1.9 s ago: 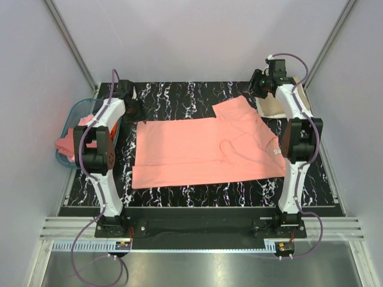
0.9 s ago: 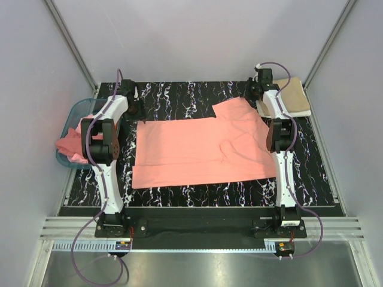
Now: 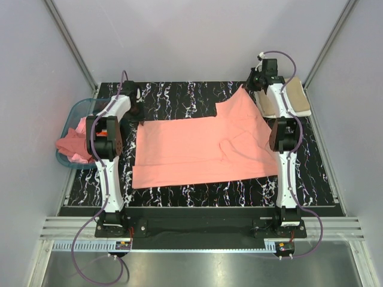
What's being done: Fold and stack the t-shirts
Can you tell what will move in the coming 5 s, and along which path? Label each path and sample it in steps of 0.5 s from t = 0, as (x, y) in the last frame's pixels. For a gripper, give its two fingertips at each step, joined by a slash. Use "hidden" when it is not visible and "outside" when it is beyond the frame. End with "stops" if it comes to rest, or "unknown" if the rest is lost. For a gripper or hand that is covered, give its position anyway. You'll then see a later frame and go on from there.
salmon pink t-shirt: (210, 147) (210, 147) (210, 147) (210, 154) (210, 157) (210, 158) stops
robot's left gripper: (139, 125)/(142, 124) (141, 123)/(141, 123) (140, 126)/(140, 126) (138, 136)/(138, 136) (138, 145)/(138, 145) (132, 148)/(138, 147) (134, 148)/(145, 146) (136, 147)/(145, 146) (141, 148)/(141, 148) (135, 132)/(135, 132) (132, 151)/(132, 151)
robot's right gripper: (243, 87)/(243, 87) (250, 86)/(250, 86) (263, 94)/(263, 94) (268, 111)/(268, 111) (270, 128)/(270, 128) (268, 143)/(268, 143) (267, 146)/(267, 146) (266, 146)/(266, 146) (266, 144)/(266, 144) (273, 121)/(273, 121) (272, 141)/(272, 141)

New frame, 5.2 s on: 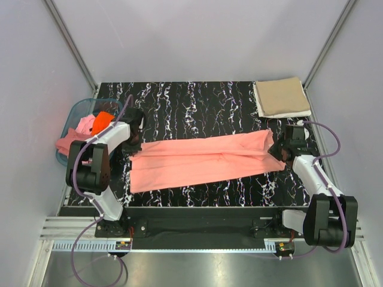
robot's left gripper: (133, 155)/(133, 155) (128, 158)/(133, 158) (141, 156)/(146, 156) (137, 161)/(142, 161) (135, 154)/(143, 154) (142, 139)/(151, 138) (210, 135)/(218, 137) (229, 142)/(236, 145) (234, 144)/(239, 145) (241, 148)/(241, 148) (237, 161)/(237, 161)
robot's right gripper: (270, 151)/(270, 151) (271, 155)/(273, 157) (268, 146)/(270, 148) (272, 156)/(273, 157) (278, 160)/(278, 161) (278, 156)/(280, 159) (270, 151)/(273, 155) (269, 148)/(273, 153) (270, 147)/(273, 152) (270, 147)/(274, 151) (274, 139)/(278, 144)

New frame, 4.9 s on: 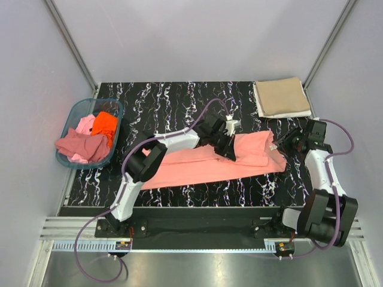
robot's left gripper: (236, 160)/(236, 160) (240, 165)/(240, 165) (236, 173)/(236, 173) (235, 173)/(235, 173) (238, 169)/(238, 169) (241, 167)/(241, 167) (234, 172)/(235, 173) (230, 174)/(231, 175) (228, 172)/(232, 173) (228, 173)/(233, 174) (231, 173)/(234, 174)
robot's right gripper: (274, 142)/(278, 147) (270, 132)/(273, 136) (267, 132)/(268, 133) (268, 130)/(272, 134) (267, 160)/(272, 165) (265, 170)/(269, 175) (269, 167)/(269, 167) (272, 165)/(272, 165) (270, 164)/(270, 164) stops

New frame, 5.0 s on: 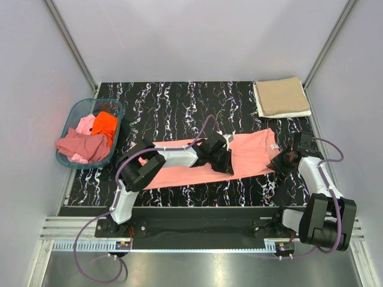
robot's left gripper: (231, 174)/(233, 174) (230, 175)/(230, 175) (230, 174)/(230, 174) (231, 166)/(231, 166) (227, 159)/(227, 159) (222, 157)/(224, 157) (225, 155)/(229, 154) (225, 153)/(231, 154) (227, 152)/(232, 153) (224, 142)/(229, 143) (221, 148)/(226, 150)
robot's right gripper: (268, 166)/(268, 166) (269, 168)/(269, 168) (270, 169)/(270, 169) (270, 162)/(270, 162) (265, 146)/(265, 146) (261, 138)/(261, 138) (258, 133)/(261, 135) (261, 137)/(264, 139) (259, 147)/(264, 150) stops

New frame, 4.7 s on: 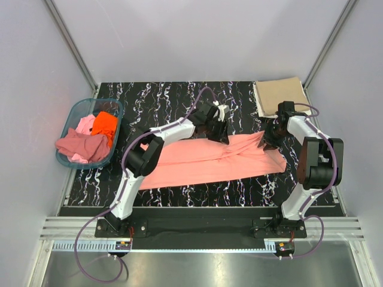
robot's left gripper: (224, 142)/(229, 143) (223, 147)/(228, 151) (220, 151)/(225, 155) (209, 151)/(215, 153) (211, 151)/(217, 152) (211, 152)/(217, 152) (212, 152)/(218, 152) stops
robot's right gripper: (259, 147)/(263, 149) (259, 142)/(263, 144) (259, 148)/(263, 150) (263, 154)/(263, 154) (263, 143)/(267, 146) (261, 142)/(264, 145) (260, 142)/(263, 145) (261, 145)/(264, 147) (263, 146)/(263, 146) (268, 159)/(268, 159) (269, 160)/(271, 162)

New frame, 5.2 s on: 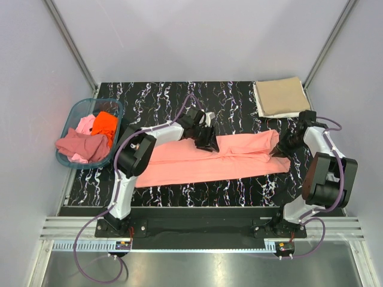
robot's left gripper: (213, 151)/(219, 150) (220, 152)/(226, 153) (224, 154)/(230, 155) (225, 157)/(231, 158) (228, 152)/(234, 153) (231, 153)/(237, 155) (230, 154)/(236, 155) (210, 140)/(217, 140) (194, 139)/(201, 139) stops
robot's right gripper: (271, 154)/(272, 155) (270, 152)/(270, 152) (269, 151)/(269, 151) (267, 148)/(267, 148) (262, 161)/(262, 161) (268, 159)/(268, 159) (270, 161)/(270, 162) (269, 136)/(270, 136) (273, 138)/(273, 138) (273, 135)/(274, 136) (271, 127)/(274, 129)

